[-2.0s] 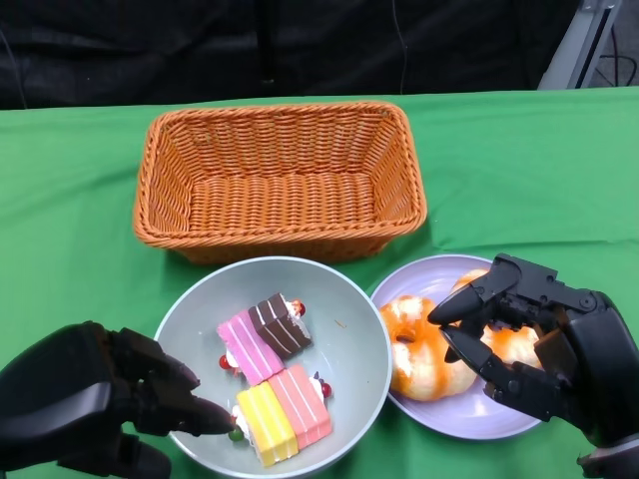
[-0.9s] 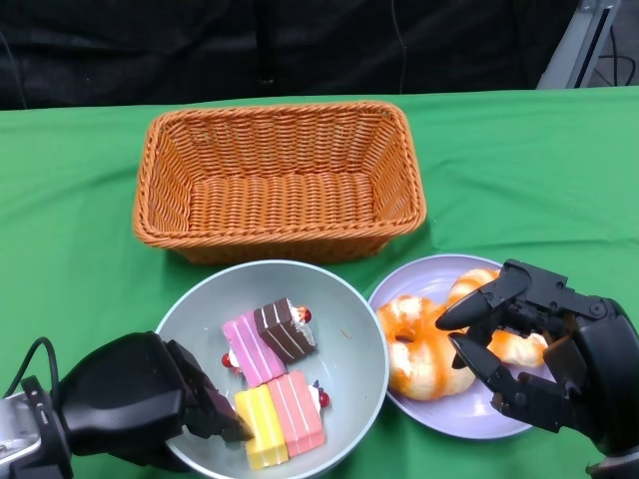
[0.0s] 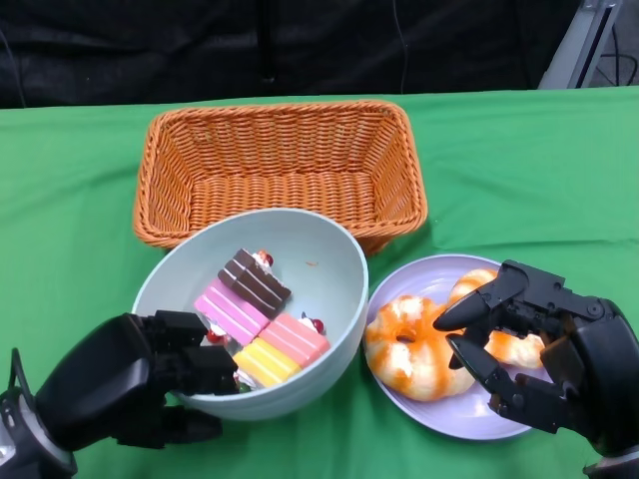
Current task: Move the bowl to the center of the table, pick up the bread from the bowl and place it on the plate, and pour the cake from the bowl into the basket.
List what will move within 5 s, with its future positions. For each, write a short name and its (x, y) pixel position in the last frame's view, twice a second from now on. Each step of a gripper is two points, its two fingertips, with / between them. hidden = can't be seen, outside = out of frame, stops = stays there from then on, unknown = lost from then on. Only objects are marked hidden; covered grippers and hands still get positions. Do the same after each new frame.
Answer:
pale blue-green bowl: (251, 314) (251, 302) (267, 221) (293, 162) (320, 104) (348, 59) (358, 72) (341, 62) (300, 85) (300, 79) (300, 61)
magenta pink cake slice: (230, 313) (233, 303) (249, 231) hidden hidden hidden hidden hidden (203, 142) stops
chocolate cake slice: (255, 282) (261, 272) (278, 196) hidden hidden hidden hidden hidden hidden hidden hidden
yellow cake slice: (265, 366) (260, 353) hidden hidden hidden hidden hidden hidden (260, 168) stops
salmon pink cake slice: (296, 340) (294, 328) hidden hidden hidden hidden hidden hidden (283, 176) (287, 176) (291, 177)
left gripper: (219, 427)/(238, 387) (209, 415)/(224, 367) (214, 332)/(222, 261) (249, 260)/(248, 181) (285, 187)/(274, 100) (321, 128)/(300, 38) (334, 106)/(300, 44) (320, 71)/(276, 49) (277, 47)/(250, 66) (260, 29)/(247, 64) (239, 11)/(240, 54)
right gripper: (448, 337)/(434, 324) (444, 341)/(430, 330) (429, 353)/(418, 345) (414, 372)/(402, 364) (399, 390)/(386, 383) (385, 406)/(372, 399) (384, 409)/(370, 401) (382, 411)/(369, 404) stops

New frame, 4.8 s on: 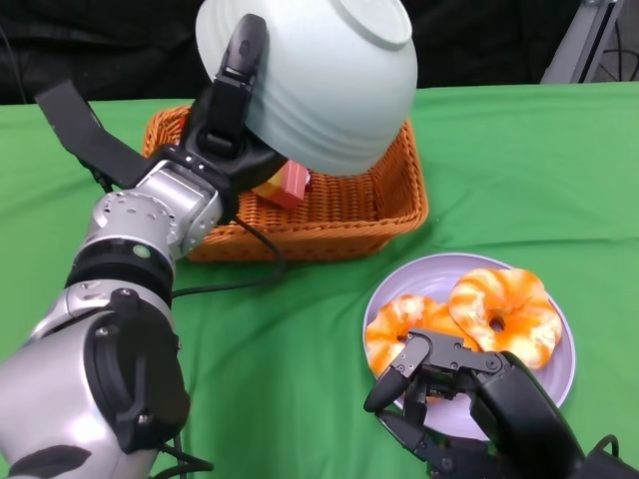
pale blue-green bowl: (307, 70) (291, 48) (261, 51) (240, 122) (256, 185) (279, 256) (264, 302) (252, 337) (249, 343) stops
left gripper: (254, 18)/(250, 60) (217, 0)/(225, 45) (213, 24)/(165, 10) (224, 218)/(225, 100) (229, 303)/(253, 234) (224, 355)/(248, 323) (199, 389)/(223, 374) (174, 418)/(218, 375) (158, 449)/(242, 337) (146, 398)/(227, 273) (135, 321)/(185, 248)
right gripper: (379, 414)/(366, 407) (379, 414)/(366, 407) (379, 413)/(367, 406) (385, 416)/(372, 408) (384, 414)/(370, 406) (385, 413)/(372, 405) (388, 413)/(376, 405) (390, 415)/(377, 407) (389, 416)/(376, 408) (388, 417)/(375, 409) (407, 407)/(386, 387)

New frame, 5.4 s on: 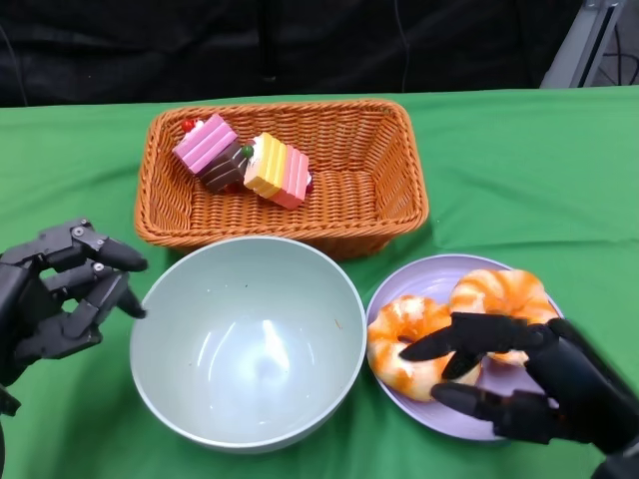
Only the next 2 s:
left gripper: (124, 277)/(145, 264) (116, 274)/(136, 263) (113, 277)/(131, 270) (112, 286)/(128, 282) (112, 294)/(125, 294)
right gripper: (433, 391)/(401, 355) (464, 402)/(430, 317) (476, 399)/(445, 315) (475, 386)/(450, 336) (474, 374)/(456, 357)

